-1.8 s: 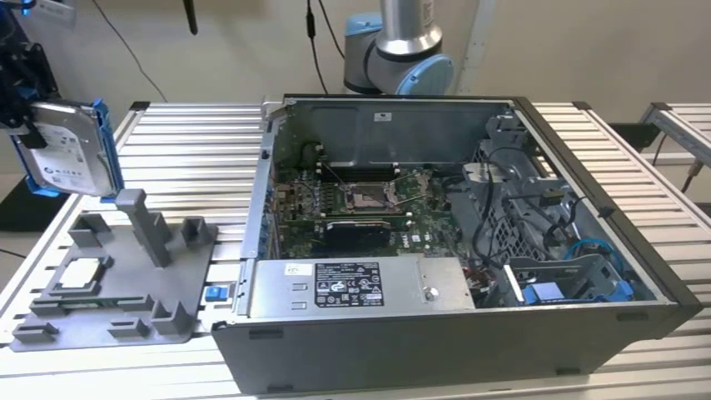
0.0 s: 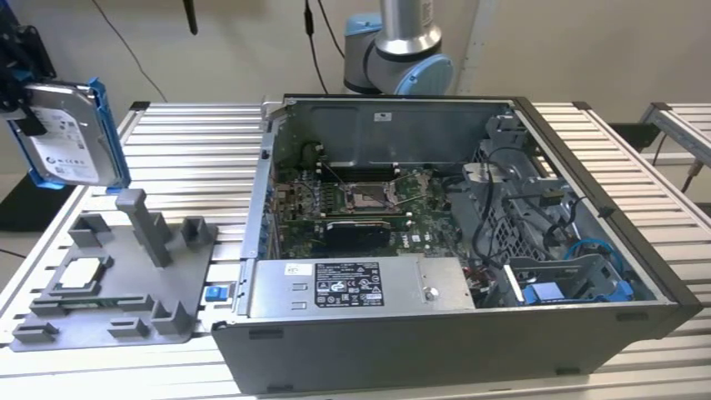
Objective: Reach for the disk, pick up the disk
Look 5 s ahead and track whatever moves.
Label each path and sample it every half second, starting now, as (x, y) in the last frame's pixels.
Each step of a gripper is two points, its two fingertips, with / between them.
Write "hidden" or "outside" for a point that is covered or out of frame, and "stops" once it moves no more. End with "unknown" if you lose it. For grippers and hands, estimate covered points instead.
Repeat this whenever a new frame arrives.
hard disk in blue caddy: (69, 134) (65, 126) (58, 111) (48, 92) (38, 75) (30, 59) (31, 50) (33, 42) (27, 28) stops
gripper: (51, 127)/(51, 127) (48, 118)/(48, 118) (39, 103)/(39, 103) (27, 85)/(27, 85) (16, 67)/(16, 67) (3, 46)/(3, 46) (4, 38)/(4, 38) (7, 29)/(7, 29) outside stops

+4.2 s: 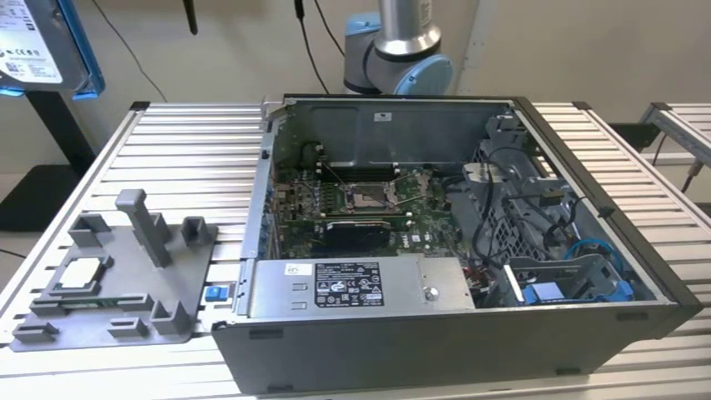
hard disk in blue caddy: (24, 22) (26, 22) (27, 22) (28, 22) (40, 22) (51, 22) (63, 22) (76, 22) (87, 22) (97, 22) (108, 22)
gripper: outside outside outside outside (9, 4)/(9, 4) (22, 5)/(22, 5) (35, 5)/(35, 5) (47, 5)/(47, 5) (59, 5)/(59, 5) (71, 5)/(71, 5) (82, 5)/(82, 5)

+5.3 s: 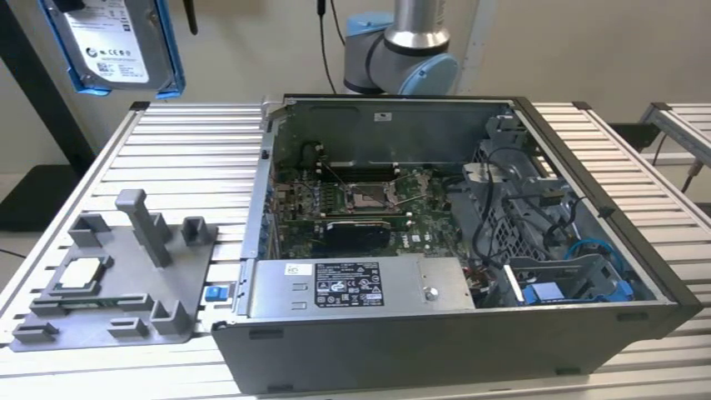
hard disk in blue caddy: (114, 22) (125, 22) (135, 22) (146, 22) (156, 22) (166, 22) (176, 22) (186, 22) (196, 22) (206, 22) (216, 22)
gripper: (89, 5)/(89, 5) (100, 6)/(100, 6) (111, 6)/(111, 6) (123, 6)/(123, 6) (135, 6)/(135, 6) (146, 6)/(146, 6) (157, 6)/(157, 6) (167, 7)/(167, 7) (178, 7)/(178, 7) (189, 7)/(189, 7) (201, 7)/(201, 7)

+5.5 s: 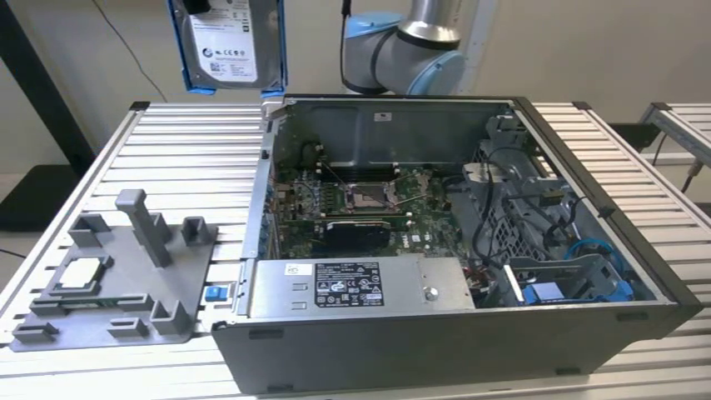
hard disk in blue caddy: (227, 22) (241, 22) (257, 22) (274, 22) (293, 22) (312, 22) (331, 22) (350, 22) (369, 22) (389, 22) (404, 22)
gripper: (212, 7)/(212, 7) (225, 7)/(225, 7) (241, 8)/(241, 8) (257, 8)/(257, 8) (277, 8)/(277, 8) (299, 9)/(299, 9) (318, 9)/(318, 9) (336, 9)/(336, 9) (353, 10)/(353, 10) (375, 10)/(375, 10) (390, 10)/(390, 10)

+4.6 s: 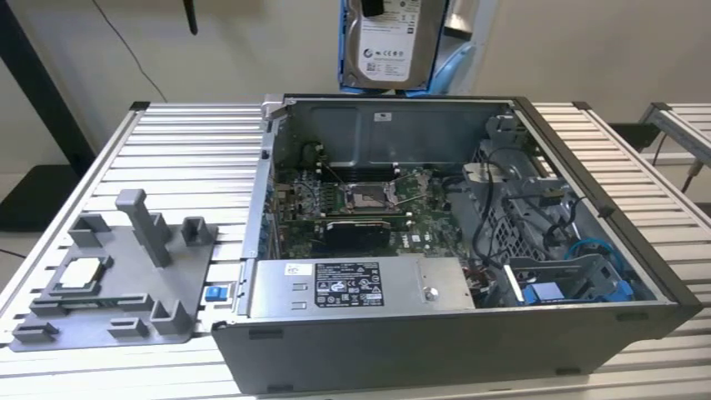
hard disk in blue caddy: (393, 22) (407, 22) (421, 22) (434, 22) (449, 22) (459, 22) (470, 22) (483, 22) (497, 22) (510, 22) (521, 22)
gripper: (377, 10)/(377, 10) (393, 10)/(393, 10) (407, 10)/(407, 10) (421, 11)/(421, 11) (434, 11)/(434, 11) (444, 11)/(444, 11) (455, 11)/(455, 11) (469, 11)/(469, 11) (485, 12)/(485, 12) (500, 12)/(500, 12) (513, 12)/(513, 12)

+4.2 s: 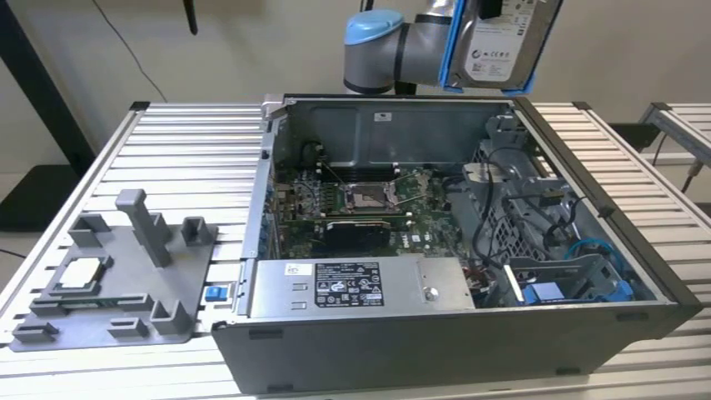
hard disk in blue caddy: (503, 22) (514, 22) (525, 22) (533, 22) (534, 22) (535, 22) (536, 23) (538, 25) (542, 27) (547, 31) (552, 35)
gripper: (491, 12)/(491, 12) (505, 12)/(505, 12) (517, 12)/(517, 12) (522, 12)/(522, 12) (523, 12)/(523, 12) (523, 12)/(523, 12) (524, 13)/(524, 13) (526, 15)/(526, 15) (529, 17)/(529, 17) (531, 19)/(531, 19) (535, 22)/(535, 22)

